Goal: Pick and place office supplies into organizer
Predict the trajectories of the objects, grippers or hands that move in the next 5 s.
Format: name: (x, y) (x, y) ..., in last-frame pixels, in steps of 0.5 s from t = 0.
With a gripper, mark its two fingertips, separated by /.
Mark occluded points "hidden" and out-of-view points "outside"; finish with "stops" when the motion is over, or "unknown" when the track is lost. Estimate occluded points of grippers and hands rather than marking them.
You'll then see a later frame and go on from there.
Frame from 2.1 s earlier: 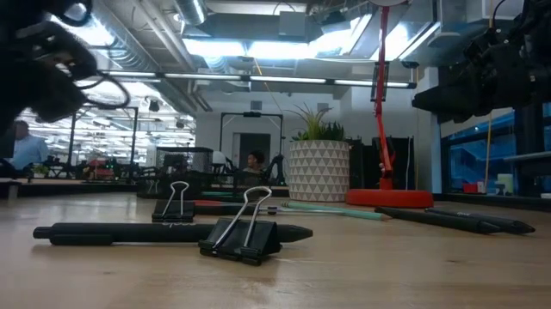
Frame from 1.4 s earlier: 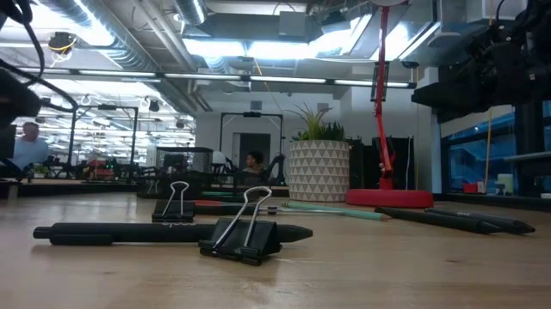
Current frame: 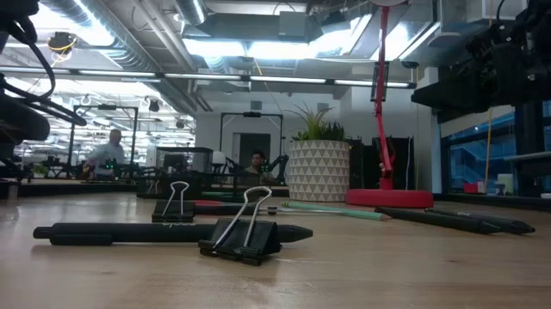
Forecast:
red eraser: hidden hidden (58, 178) (143, 142) (159, 142) (160, 158) (164, 174) hidden hidden hidden hidden
robot's left gripper: outside outside (93, 170)/(95, 170) (153, 137)/(154, 137) (167, 136)/(168, 136) (169, 153)/(170, 153) (171, 171)/(172, 172) (173, 175)/(177, 177) (173, 177)/(180, 179) (180, 162)/(187, 163) (210, 130)/(211, 125)

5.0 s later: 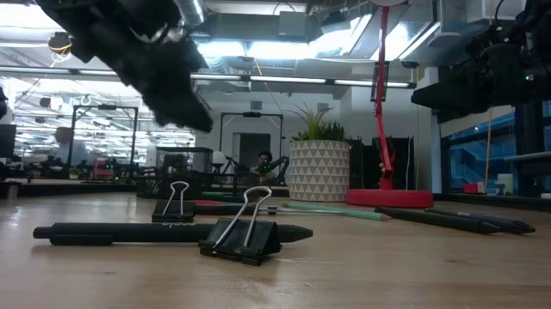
red and black scissors: (238, 209) (238, 209) (238, 209) (238, 209) (238, 209) (238, 209) (238, 209) (238, 209) (237, 208) (235, 208) (225, 178)
green pencil: (337, 210) (337, 210) (337, 210) (337, 210) (337, 210) (337, 210) (337, 210) (337, 210) (341, 210) (347, 210) (348, 210)
robot's left gripper: (210, 130)/(211, 125) (236, 99)/(228, 91) (218, 138)/(209, 136) (228, 135)/(222, 134) (230, 133)/(225, 131) (223, 139)/(216, 132) (215, 163)/(207, 162) (209, 179)/(202, 182) (202, 206)/(194, 212) (192, 217)/(187, 220) (194, 213)/(188, 215)

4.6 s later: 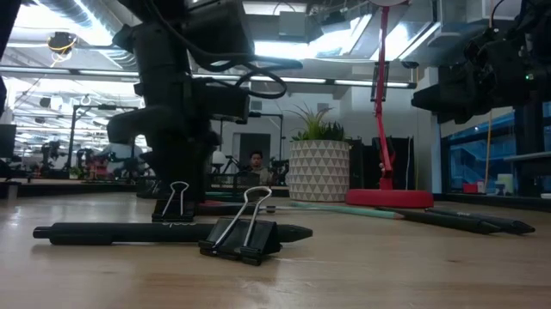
red and black scissors: (235, 208) (223, 171) (211, 134) (199, 97) (174, 95) (166, 102) (161, 113) (165, 128) (171, 139) (172, 149) (170, 152)
robot's left gripper: (193, 217)/(188, 219) (192, 208)/(186, 211) (179, 156)/(175, 157) (178, 97)/(176, 101) (159, 85)/(154, 90) (155, 84)/(149, 88) (144, 97)/(137, 101) (157, 107)/(150, 111) (162, 118)/(154, 120) (165, 125)/(157, 128) (167, 124)/(155, 128)

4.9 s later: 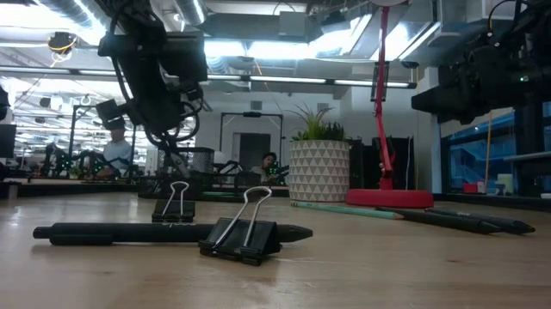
black binder clip: (174, 207) (174, 207) (174, 207) (174, 207) (174, 207) (168, 207) (164, 208) (164, 208) (164, 207) (172, 178) (175, 172)
robot's left gripper: (167, 124)/(155, 128) (167, 126)/(155, 131) (179, 122)/(169, 128) (180, 124)/(174, 124) (206, 120)/(203, 111) (183, 189)/(179, 178) (179, 187)/(174, 175) (174, 208)/(169, 196) (160, 203)/(159, 202) (166, 171)/(166, 171) (177, 127)/(177, 127)

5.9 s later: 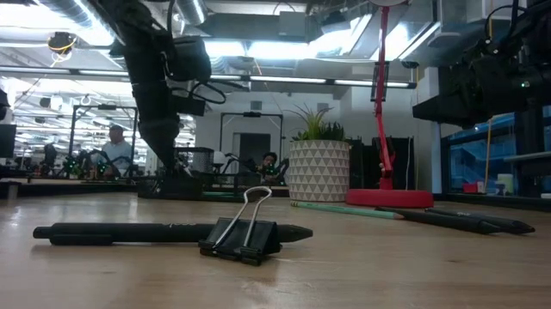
black pen: (172, 233) (172, 233) (172, 233) (172, 233) (172, 233) (172, 233) (172, 233) (172, 233) (173, 233) (174, 235) (167, 216)
robot's left gripper: (171, 168)/(171, 168) (172, 173)/(172, 173) (172, 173)/(172, 174) (179, 153)/(179, 155) (206, 104)/(203, 100) (192, 73)/(185, 64) (202, 146)/(186, 144) (146, 192)/(106, 195) (109, 237)/(71, 257) (93, 269)/(70, 285) (104, 252)/(95, 260)

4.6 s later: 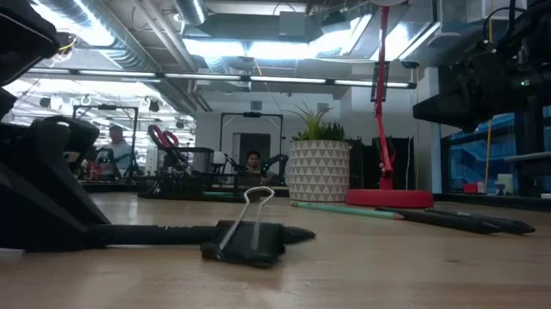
black pen: (175, 235) (165, 211) (184, 143) (190, 103) (182, 105) (179, 120) (176, 135) (177, 146) (178, 155) stops
robot's left gripper: (91, 270)/(73, 283) (112, 236)/(104, 243) (167, 123)/(165, 125) (170, 86)/(169, 87) (149, 86)/(148, 87) (154, 92)/(152, 92) (161, 115)/(160, 115) (170, 136)/(167, 136) (175, 137)/(170, 139) (181, 111)/(176, 113) (212, 66)/(206, 58)

